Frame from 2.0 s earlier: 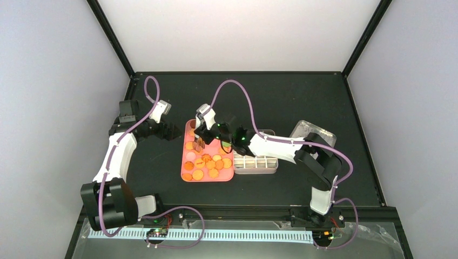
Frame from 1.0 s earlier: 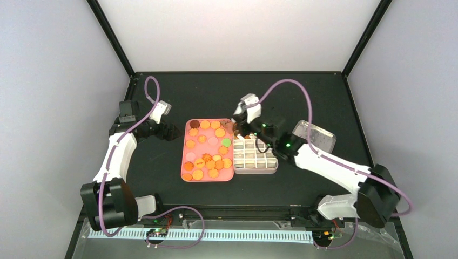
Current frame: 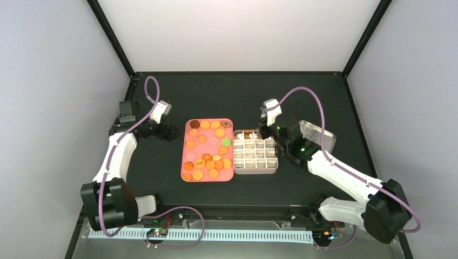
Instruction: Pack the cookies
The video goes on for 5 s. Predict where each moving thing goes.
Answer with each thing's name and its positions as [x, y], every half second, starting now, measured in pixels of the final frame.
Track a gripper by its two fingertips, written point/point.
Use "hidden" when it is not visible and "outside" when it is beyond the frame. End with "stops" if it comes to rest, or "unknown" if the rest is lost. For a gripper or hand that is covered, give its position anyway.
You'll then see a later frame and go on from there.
metal tongs: [262, 124] [261, 124] [262, 122] [257, 121] [244, 122] [230, 126] [208, 139] [203, 144] [205, 144] [212, 146] [216, 142]
right gripper: [259, 127]/[266, 125] [258, 127]/[265, 125] [259, 125]/[266, 122] [254, 124]/[261, 121] [241, 123]/[248, 120] [226, 126]/[233, 122] [204, 140]/[211, 136] [198, 144]/[206, 140] [201, 145]/[208, 141] [208, 148]/[216, 145] [213, 144]/[220, 140]

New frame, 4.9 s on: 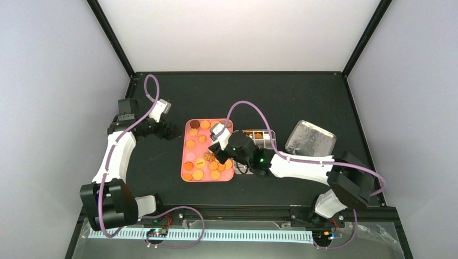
metal tongs: [213, 146] [238, 124] [234, 130] [213, 137] [211, 138] [209, 140] [207, 143] [211, 141] [215, 130] [211, 138] [209, 139]
right gripper: [209, 148]/[216, 145] [235, 124]/[241, 122] [231, 131]/[238, 128] [209, 138]/[217, 135] [206, 139]/[214, 136] [205, 141]/[212, 138] [205, 143]/[211, 140] [208, 142]/[214, 138] [211, 130]/[218, 128] [207, 138]/[214, 135] [205, 139]/[212, 136]

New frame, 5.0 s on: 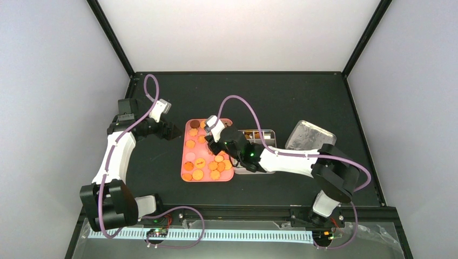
metal tongs: [209, 139] [207, 139] [207, 140] [210, 136] [252, 124] [271, 122] [273, 120] [253, 123] [226, 136] [208, 147] [205, 149]
orange swirl cookie: [213, 150] hidden hidden [213, 145] [251, 133] [268, 134] [269, 135] hidden hidden [269, 135] [269, 135]
right gripper: [205, 139]/[213, 136] [204, 140]/[211, 137] [204, 140]/[210, 138] [207, 136]/[213, 133] [250, 126]/[256, 124] [268, 125]/[274, 124] [269, 124]/[277, 123] [250, 124]/[257, 123] [223, 136]/[230, 133] [204, 148]/[211, 145] [202, 150]/[209, 146]

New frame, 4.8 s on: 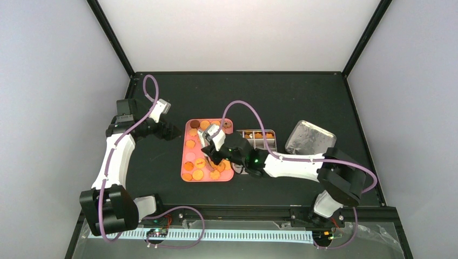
metal tongs: [205, 149] [205, 148] [209, 141] [226, 129] [240, 128] [239, 127] [234, 130] [214, 148] [207, 160] stops
round orange cookie: [213, 166] [213, 164] [213, 163] hidden [240, 143] [239, 144] [238, 145] hidden [238, 145] stops
right gripper: [202, 150]/[209, 147] [202, 150]/[208, 146] [206, 142]/[212, 139] [223, 130]/[229, 127] [237, 128]/[243, 126] [236, 128]/[243, 126] [230, 131]/[238, 128] [210, 149]/[217, 145] [202, 160]/[210, 156] stops

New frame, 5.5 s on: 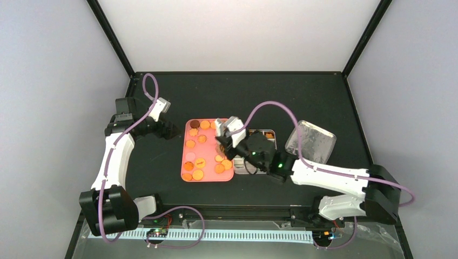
metal tongs: [220, 138] [235, 134] [249, 130] [244, 132] [220, 146] [212, 151] [210, 155] [212, 155] [215, 155] [216, 157] [217, 159]
round orange cookie: [222, 151] [236, 148] [250, 145] [250, 145] hidden hidden [249, 145] stops
right gripper: [217, 140]/[223, 137] [231, 135]/[238, 133] [246, 130]/[252, 128] [241, 133]/[248, 130] [215, 146]/[223, 143] [208, 153]/[216, 149] [206, 158]/[214, 153] [209, 159]/[216, 155] [212, 159]/[219, 155] stops

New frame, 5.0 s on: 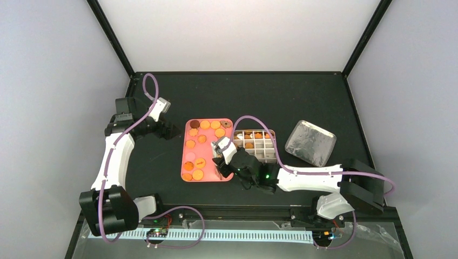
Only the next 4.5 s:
metal tongs: [218, 160] [210, 158] [212, 154] [233, 132] [258, 127] [261, 128] [248, 129] [231, 129] [220, 136] [215, 143]
round orange cookie: [221, 172] [221, 172] hidden [238, 142] [258, 142] [261, 144] hidden hidden hidden [260, 145]
right gripper: [213, 161]/[221, 157] [207, 160]/[214, 156] [208, 156]/[215, 152] [230, 134]/[236, 132] [255, 129]/[261, 127] [258, 130]/[265, 128] [244, 130]/[251, 128] [227, 131]/[234, 128] [217, 138]/[224, 135] [212, 145]/[219, 141]

